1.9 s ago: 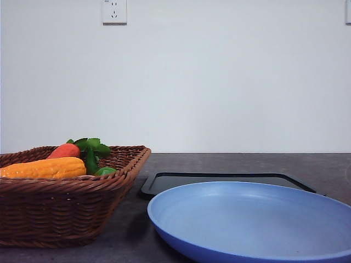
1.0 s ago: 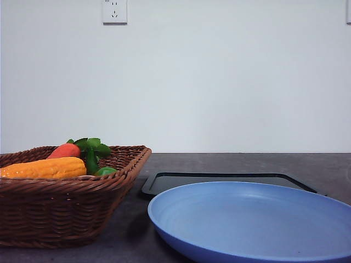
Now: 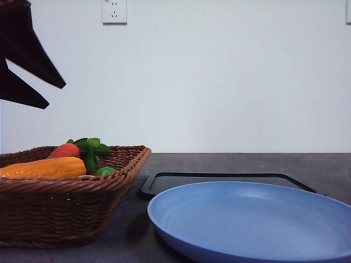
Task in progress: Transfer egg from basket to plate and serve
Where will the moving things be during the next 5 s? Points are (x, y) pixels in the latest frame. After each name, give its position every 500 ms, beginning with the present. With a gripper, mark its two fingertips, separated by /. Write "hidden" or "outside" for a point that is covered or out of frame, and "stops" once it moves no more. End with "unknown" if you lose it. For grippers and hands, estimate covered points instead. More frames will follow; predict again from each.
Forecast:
brown egg: (84, 190) (84, 190) (84, 190) (84, 190) (84, 190) hidden hidden (167, 51) (181, 75) (211, 125) (241, 138)
blue plate: (256, 225) (256, 225) (255, 223) (268, 216) (285, 179) (286, 182) (290, 184) (259, 170) (244, 163) (243, 162) (247, 155)
robot's left gripper: (53, 103)/(66, 87) (53, 103)/(67, 86) (53, 103)/(66, 87) (63, 109)/(83, 82) (68, 166)/(93, 152) (74, 208)/(98, 200) (78, 207)/(85, 204) (133, 99)/(140, 93) (213, 73)/(223, 64) (224, 152)/(245, 149) (220, 140)/(244, 133)
robot's right gripper: outside (324, 195)/(344, 207) (318, 222)/(318, 222) (336, 193)/(336, 193) outside outside outside (346, 155)/(346, 155) (311, 162)/(311, 162) (309, 160)/(309, 160) (309, 160)/(309, 160)

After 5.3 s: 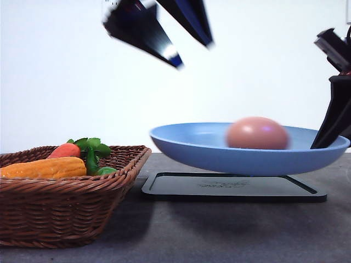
brown egg: (257, 137) (259, 152) (208, 170) (210, 164) (215, 164) (217, 164) stops
blue plate: (250, 149) (245, 158) (237, 176) stops
robot's left gripper: (189, 64)/(209, 49) outside outside outside outside (60, 45)/(60, 45) (9, 69)/(9, 69) outside outside outside outside
robot's right gripper: (307, 148)/(307, 148) (290, 156)/(290, 156) (281, 178)/(283, 179) (278, 168)/(290, 177) (306, 95)/(309, 98) (319, 38)/(319, 38) (316, 50)/(316, 50) (319, 75)/(319, 75) stops

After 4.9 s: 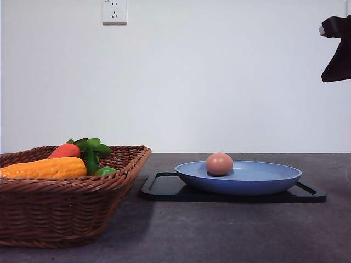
robot's right gripper: (318, 74)/(318, 74) (318, 74)/(318, 74) (318, 74)/(318, 74) outside outside outside stops

